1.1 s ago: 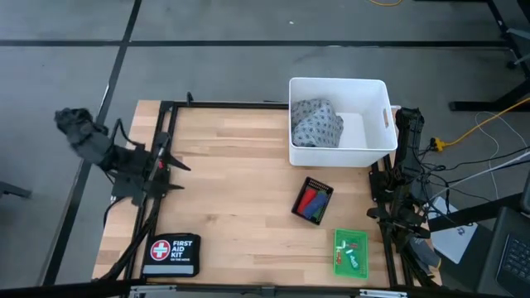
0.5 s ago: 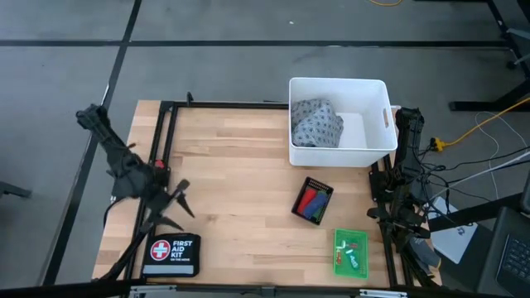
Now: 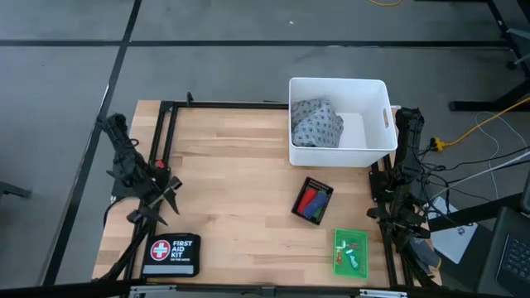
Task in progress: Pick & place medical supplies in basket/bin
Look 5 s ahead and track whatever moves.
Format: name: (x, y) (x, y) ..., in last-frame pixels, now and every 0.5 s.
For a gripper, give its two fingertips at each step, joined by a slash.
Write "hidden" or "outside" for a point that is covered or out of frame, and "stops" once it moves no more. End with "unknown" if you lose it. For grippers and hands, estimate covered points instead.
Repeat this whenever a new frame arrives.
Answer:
robot's left gripper: (177, 217)/(167, 227) (174, 227)/(163, 235) (177, 232)/(167, 239) stops

